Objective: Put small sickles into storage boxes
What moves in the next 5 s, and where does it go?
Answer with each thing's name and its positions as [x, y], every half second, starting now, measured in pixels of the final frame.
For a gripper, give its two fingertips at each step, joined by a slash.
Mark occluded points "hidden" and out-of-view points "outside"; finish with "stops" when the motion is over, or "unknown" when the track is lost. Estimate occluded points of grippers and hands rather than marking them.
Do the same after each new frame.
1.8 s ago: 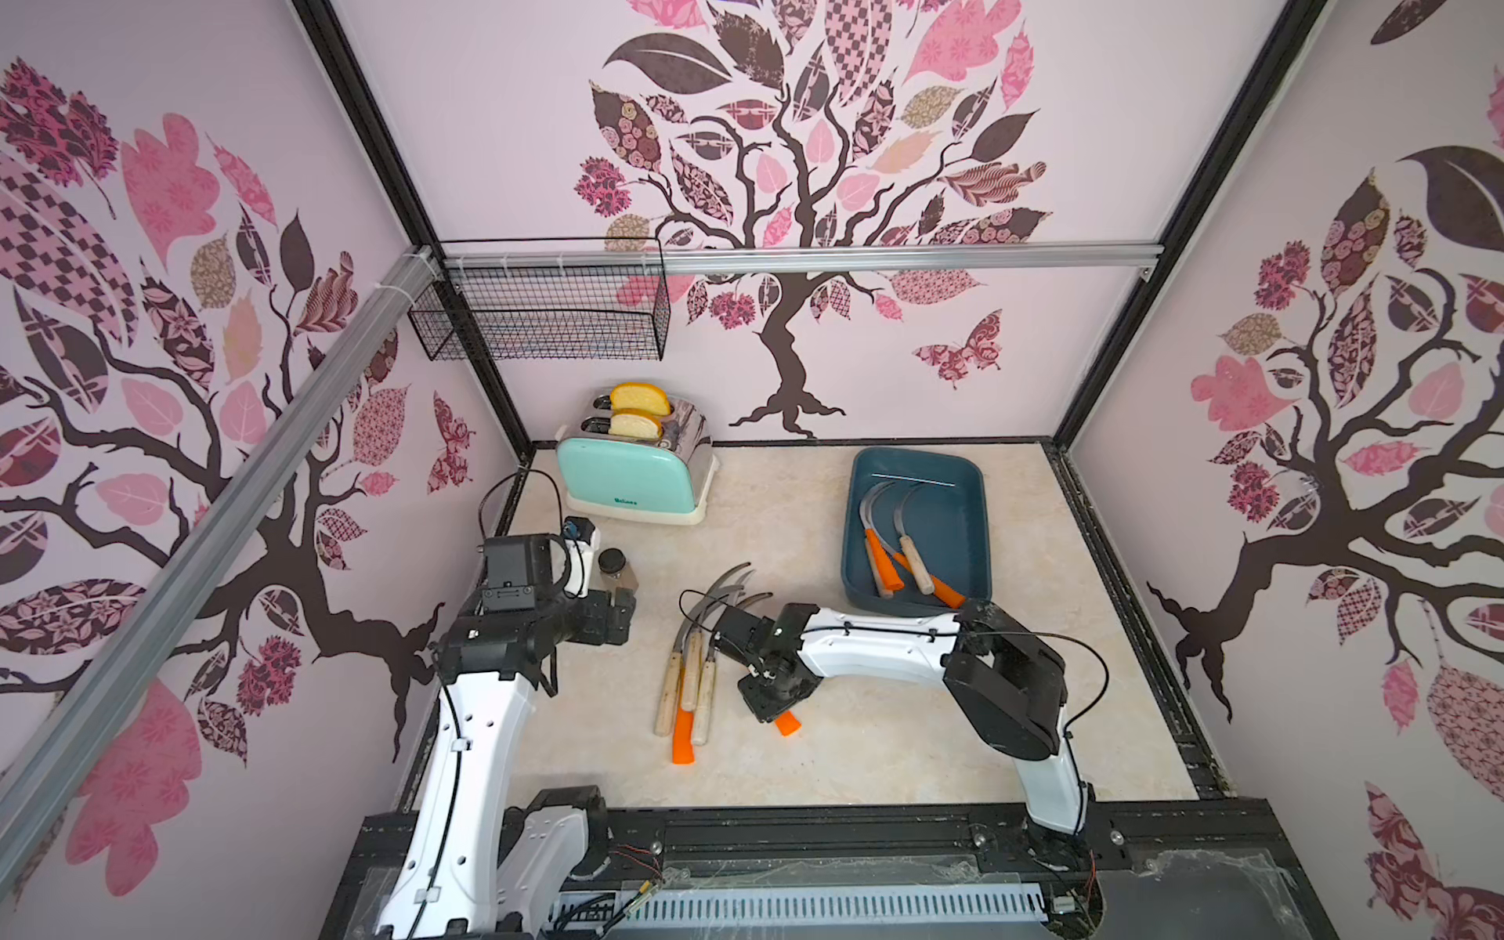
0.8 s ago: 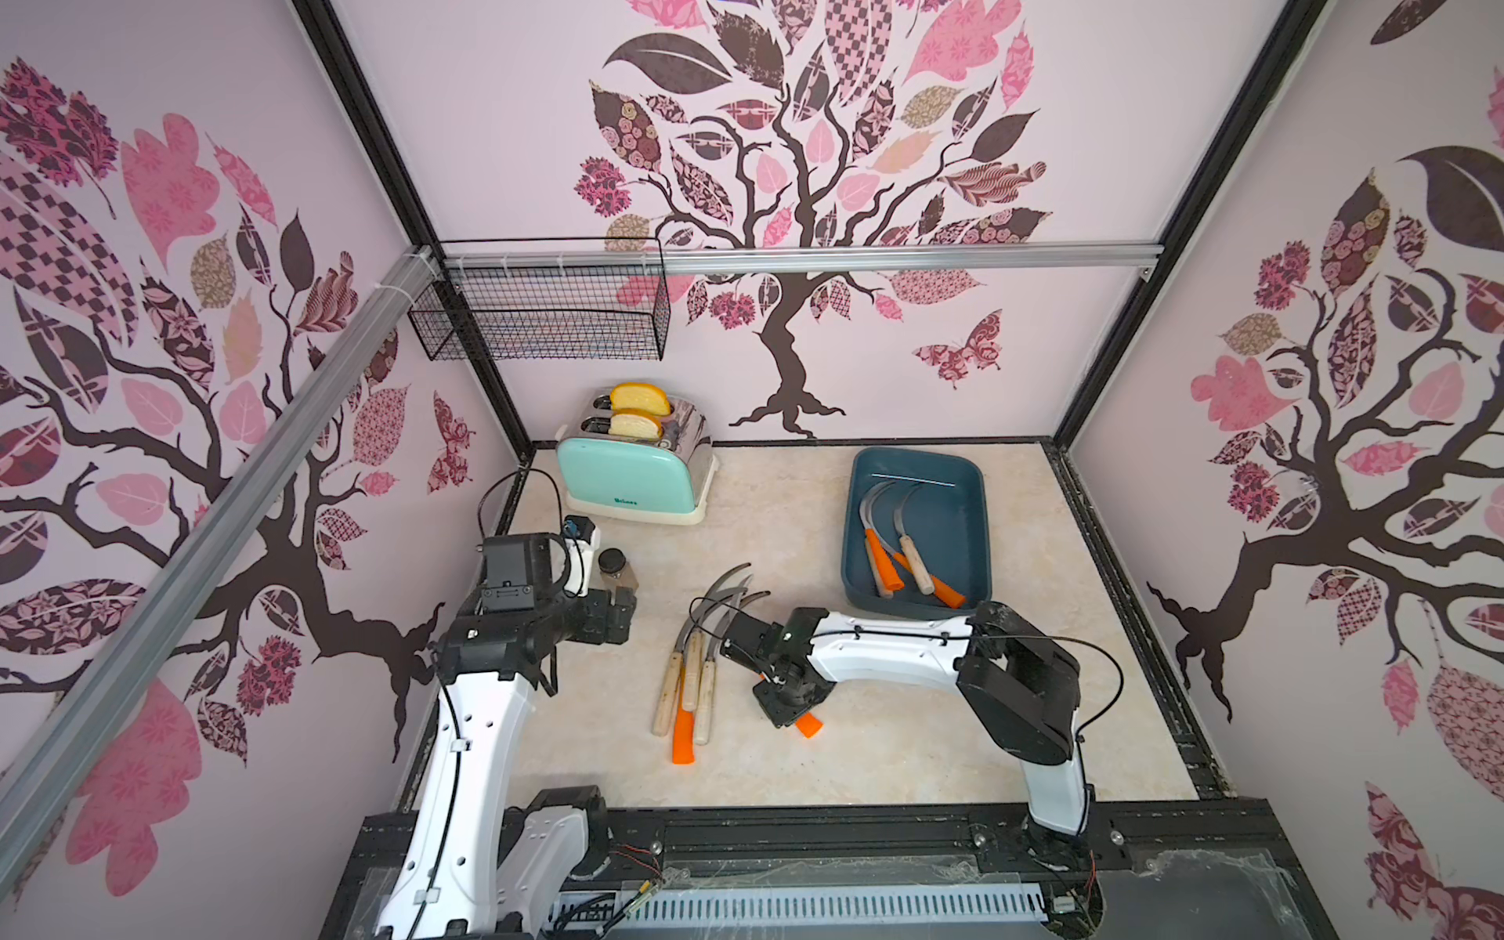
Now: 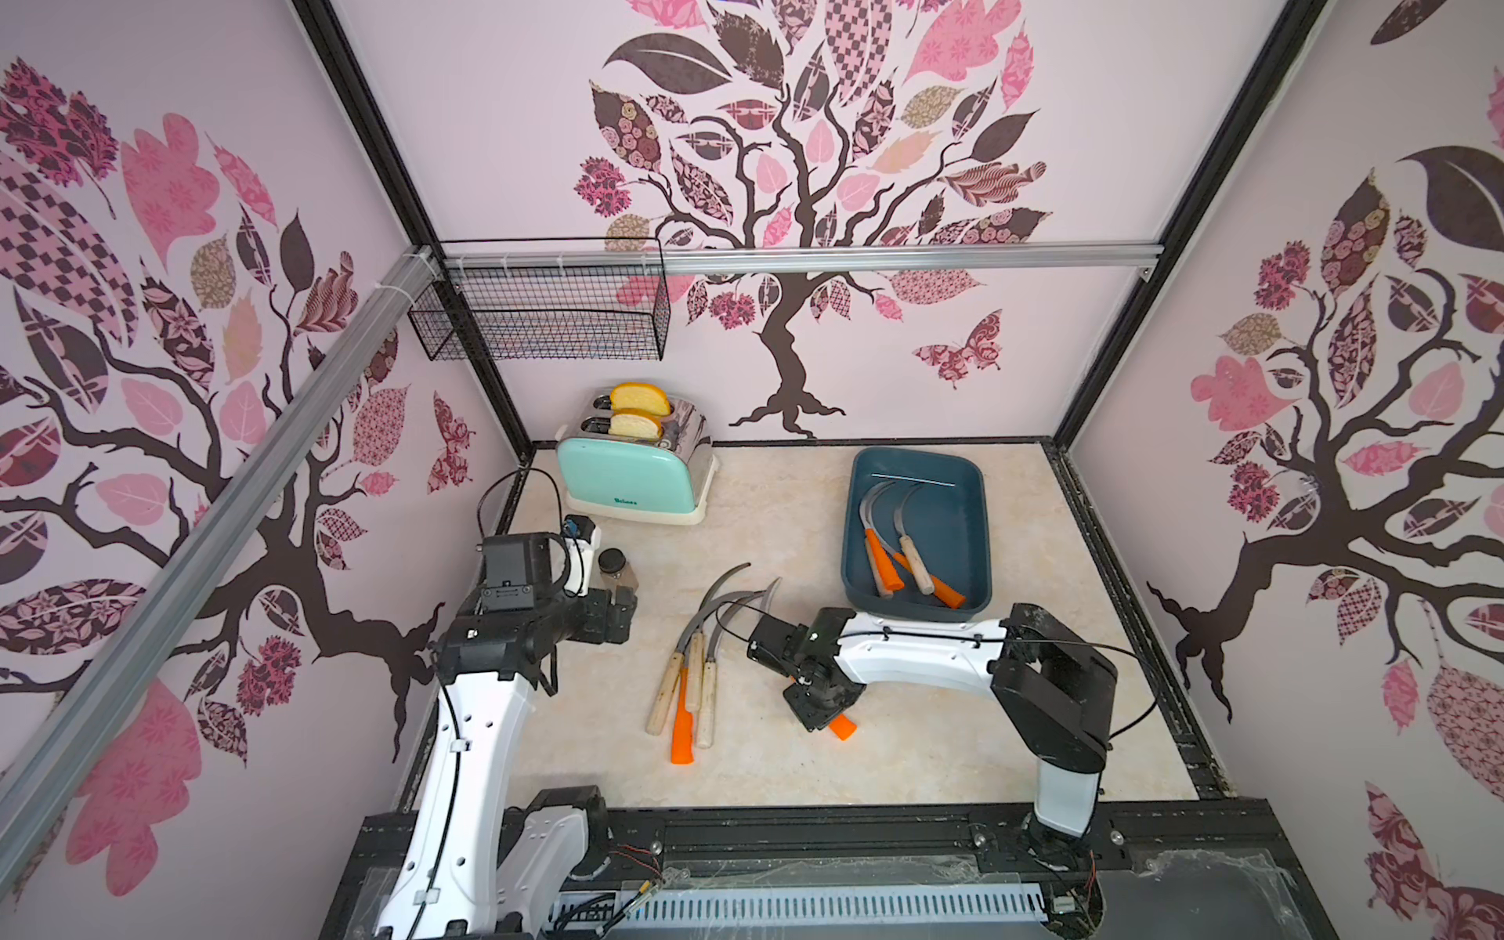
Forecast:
orange-handled sickle: [794, 665] [794, 656] [810, 591] [864, 546] [894, 533] [902, 529] [905, 538] stops
robot's right gripper: [817, 713]/[831, 702] [817, 702]/[831, 692] [815, 651]/[830, 643] [875, 590]/[890, 585] [896, 571]/[912, 568] [905, 561]/[920, 561] [907, 572]/[922, 572] stops

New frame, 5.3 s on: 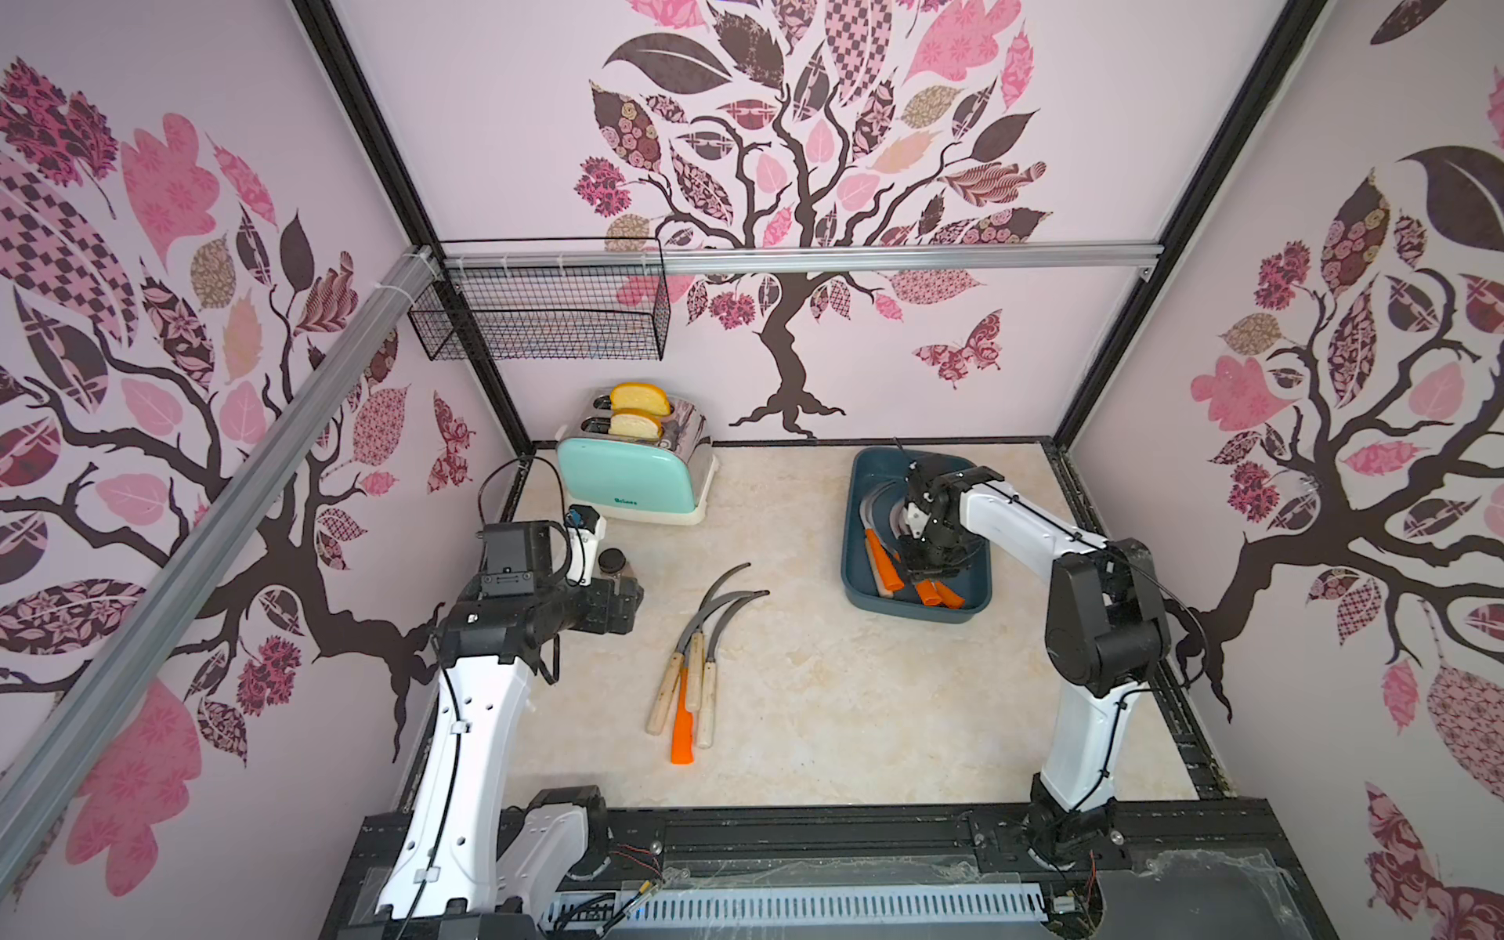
robot's left gripper: [577, 584]/[640, 594] [577, 582]/[640, 591] [576, 582]/[640, 592] [588, 608]/[646, 630] [605, 621]/[656, 644] [615, 644]/[662, 674] [623, 645]/[667, 677] [634, 659]/[675, 691] [639, 664]/[676, 693] stops
robot's right gripper: [910, 580]/[927, 579] [908, 580]/[929, 578] [909, 538]/[933, 537] [898, 549]/[922, 549] [899, 592]/[922, 592] [894, 601]/[916, 601] stops

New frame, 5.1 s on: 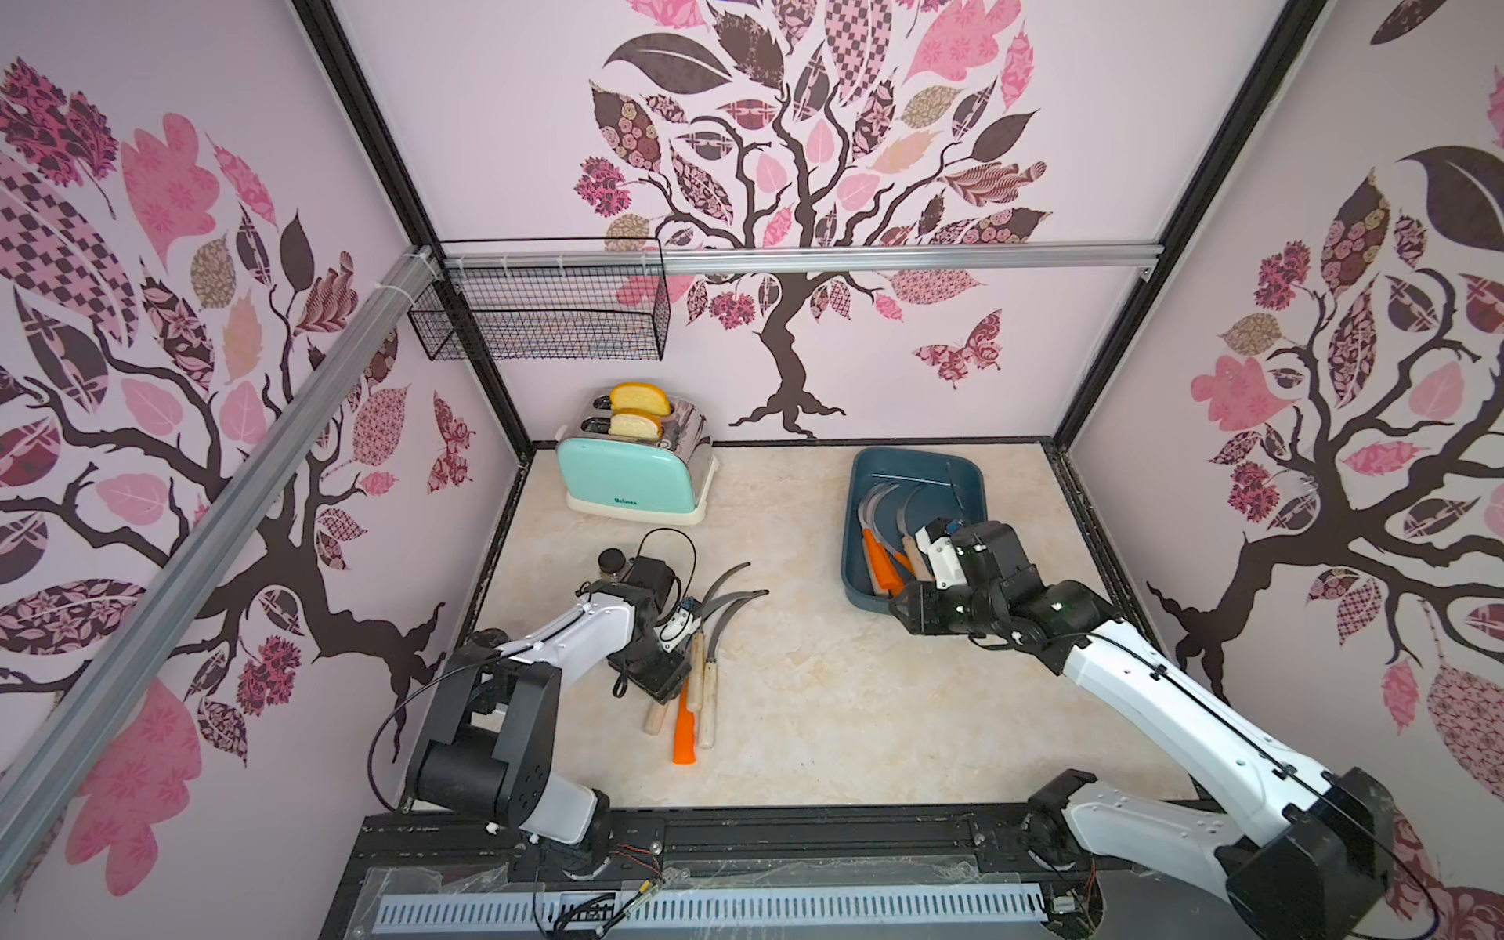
wooden-handled sickle: [684, 644] [681, 644] [678, 649] [679, 646] [688, 622] [723, 536] [790, 505] [860, 472] [893, 468] [898, 476] [893, 493]
wooden-handled sickle: [707, 644] [707, 644] [728, 651] stops
robot's left gripper: [643, 671]/[675, 695] [645, 672]/[673, 692] [652, 676]/[663, 684] [653, 675]/[663, 683] [657, 648]/[668, 655] [689, 560]/[700, 567] [749, 531]/[759, 539] [821, 496]/[832, 502] [862, 499]/[874, 503] [865, 507]/[877, 511] [859, 523]/[871, 527]
robot's right gripper: [888, 607]/[909, 607] [888, 607]/[910, 607] [889, 607]/[910, 607] [889, 607]/[910, 607] [894, 606]/[915, 606] [920, 602]/[944, 602] [960, 589]/[983, 594] [972, 581]/[995, 588] [978, 594]/[1001, 601] stops

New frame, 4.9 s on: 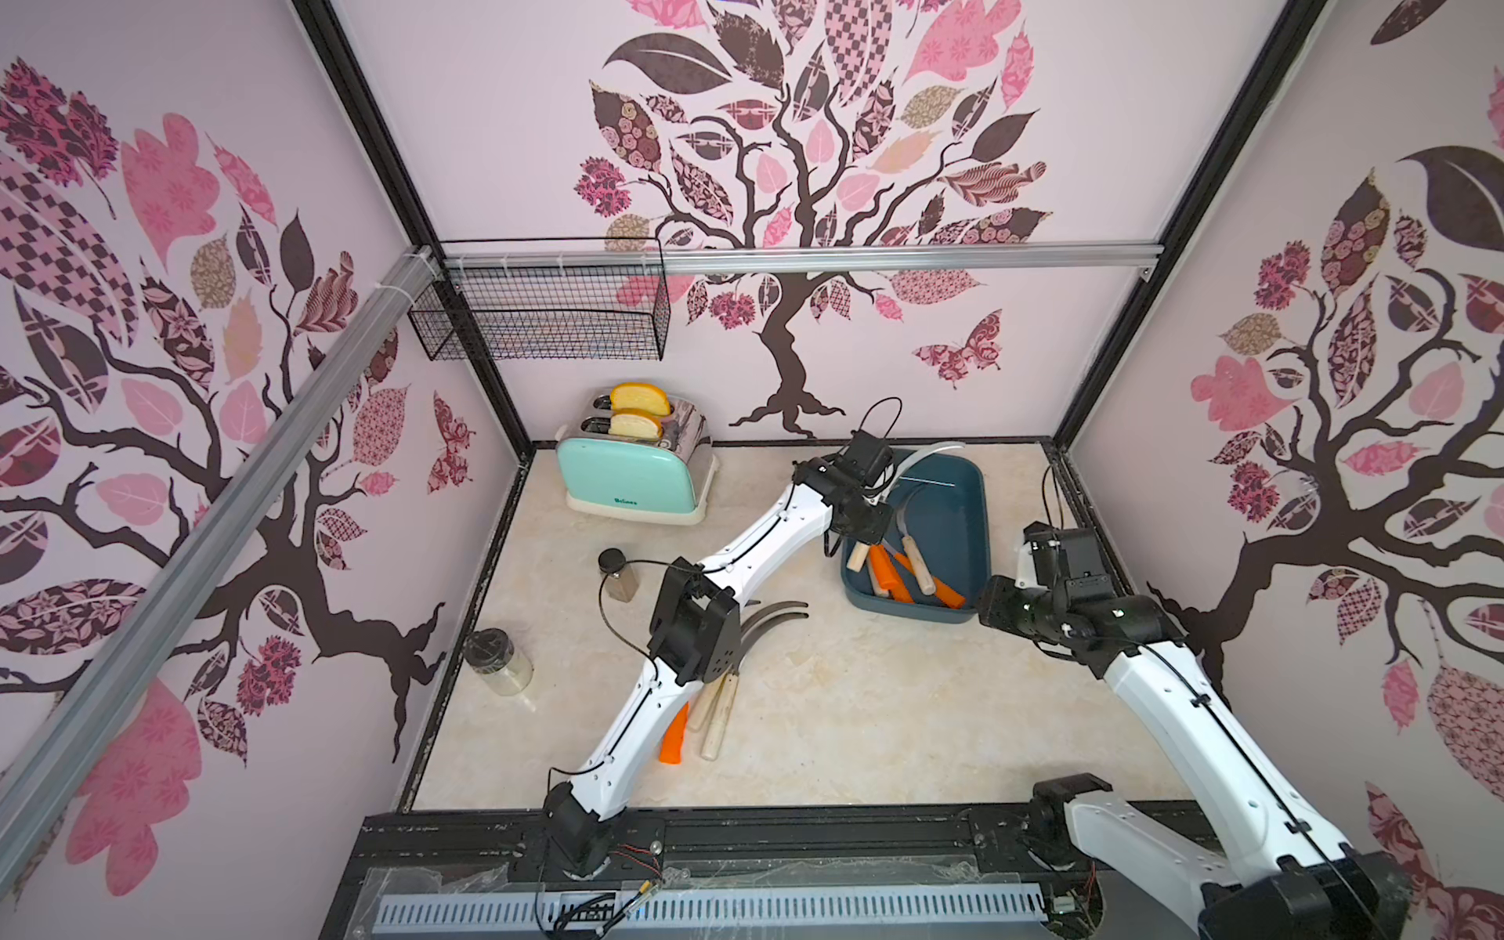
wooden-handled sickle: [893, 493] [893, 493] [895, 503] [895, 511] [895, 515] [895, 517] [895, 521] [891, 545] stops
robot's left gripper: [859, 523]/[871, 527] [861, 524]/[873, 527] [863, 532]/[875, 535] [863, 541]/[875, 544] [864, 544]/[876, 547] [864, 547]/[875, 550] [862, 548]/[876, 551] [863, 547]/[880, 551] [862, 545]/[884, 550] [811, 454]/[852, 464] [621, 504]/[685, 522]
robot's right gripper: [975, 599]/[998, 607] [973, 599]/[996, 606] [970, 598]/[993, 605] [969, 598]/[992, 605] [968, 601]/[991, 607] [967, 600]/[990, 607] [966, 601]/[989, 608] [966, 603]/[989, 610] [965, 603]/[990, 611] [970, 592]/[996, 598] [882, 640]/[909, 638]

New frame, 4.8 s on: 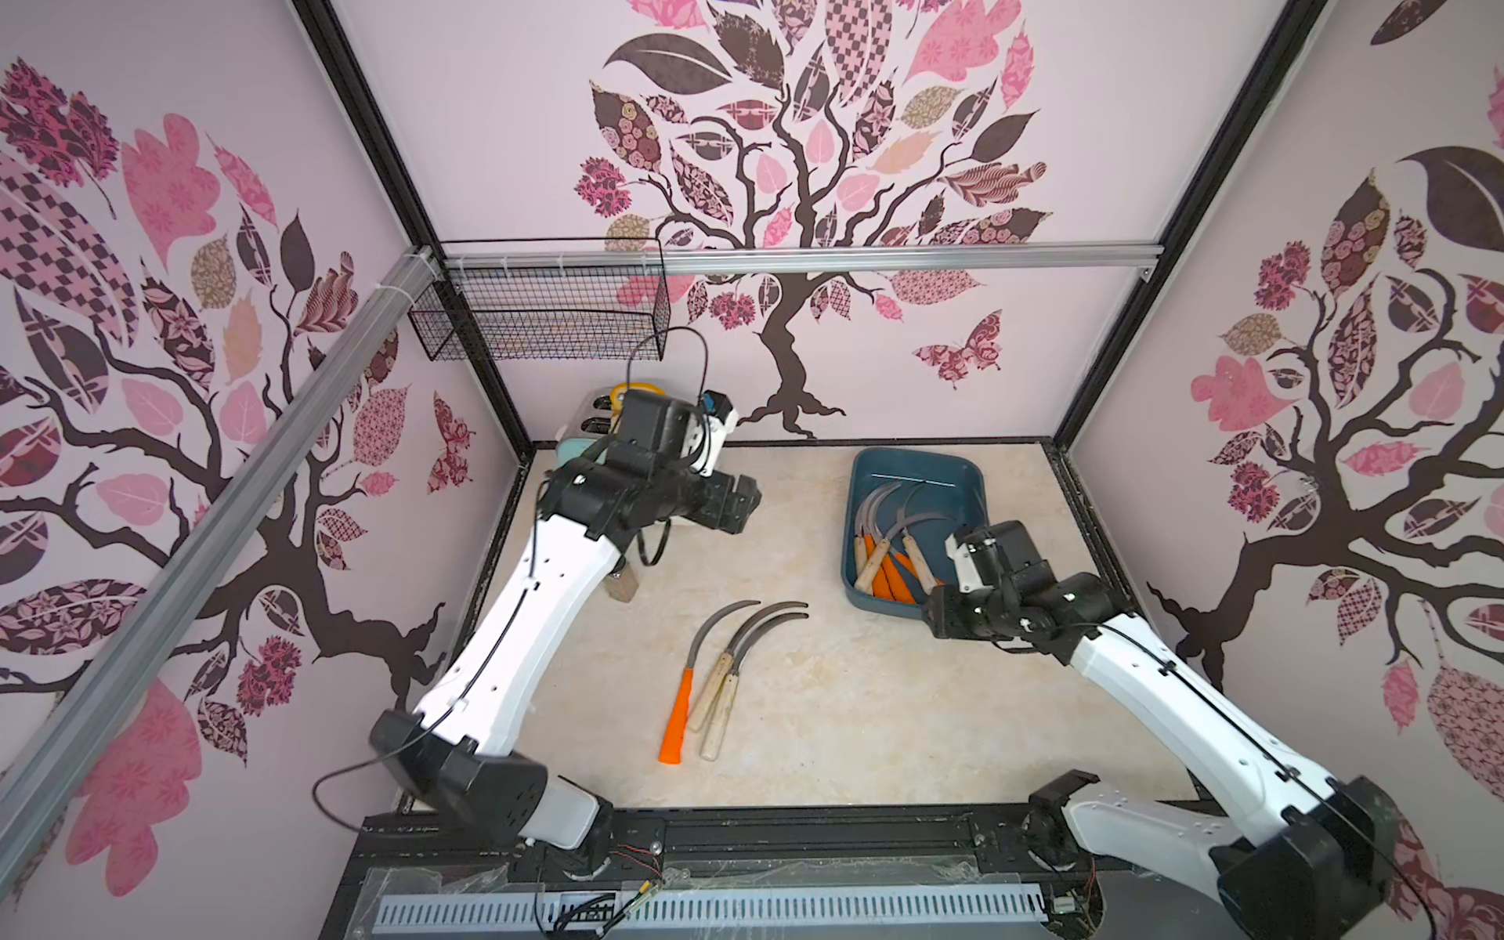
wooden-handled sickle: [740, 679] [740, 679] [740, 679] [740, 679] [740, 679] [740, 679] [744, 676] [751, 669] [753, 664] [756, 660] [759, 649]
robot's left gripper: [699, 475]/[755, 496] [565, 570]/[629, 571] [570, 595]/[631, 596] [570, 588]/[631, 589] [570, 580]/[631, 581] [572, 580]/[632, 581] [576, 579]/[635, 580] stops
robot's right gripper: [923, 614]/[949, 616] [828, 660]/[855, 654] [759, 701]/[788, 691] [722, 712]/[752, 701] [710, 712]/[740, 701] [711, 715]/[741, 703] [717, 713]/[745, 701] [739, 707]/[767, 696] [759, 705]/[785, 694] stops

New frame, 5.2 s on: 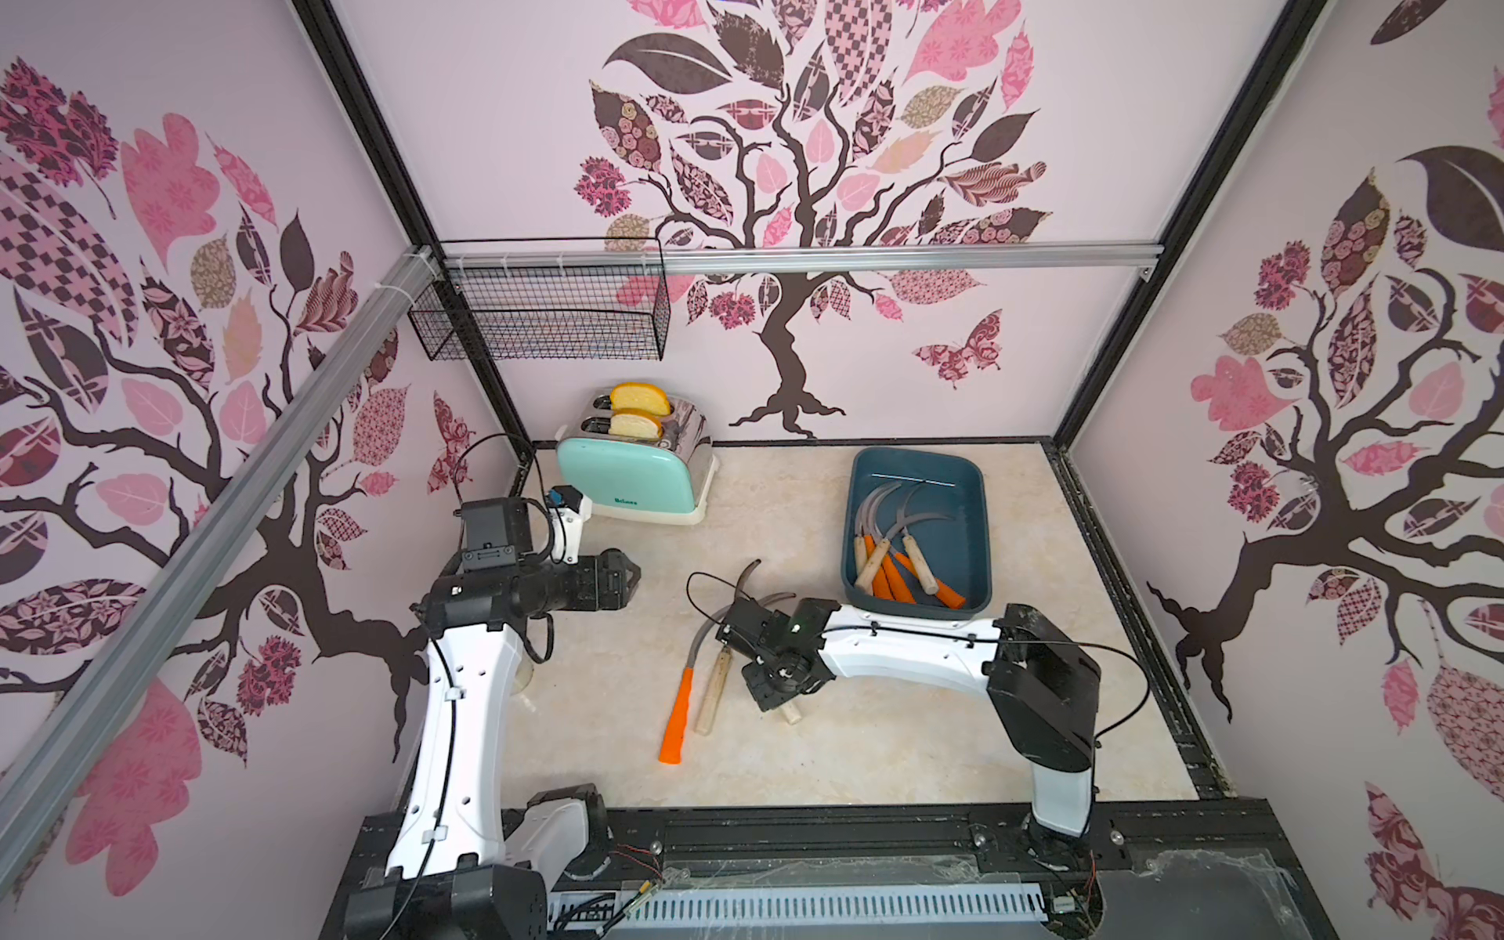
wooden-handled sickle: [759, 644] [771, 611] [869, 533] [903, 527] [905, 531] [902, 527] [902, 531] [902, 536] stops
robot's left gripper: [579, 573]/[637, 573] [576, 572]/[635, 574] [584, 576]/[642, 583] [599, 583]/[653, 592] [605, 587]/[657, 597] [606, 590]/[658, 601] [608, 592]/[659, 602] [609, 592]/[660, 602] [606, 601]/[658, 610] [638, 618]/[688, 635] [676, 625]/[722, 647]
robot's right gripper: [768, 688]/[781, 681] [778, 658]/[792, 650] [861, 568]/[876, 566] [890, 558]/[904, 558] [897, 560]/[911, 561] [893, 557]/[905, 558] [895, 564]/[908, 564] [891, 562]/[914, 562] [898, 530]/[922, 531] [897, 555]/[922, 557] [921, 559]/[947, 562]

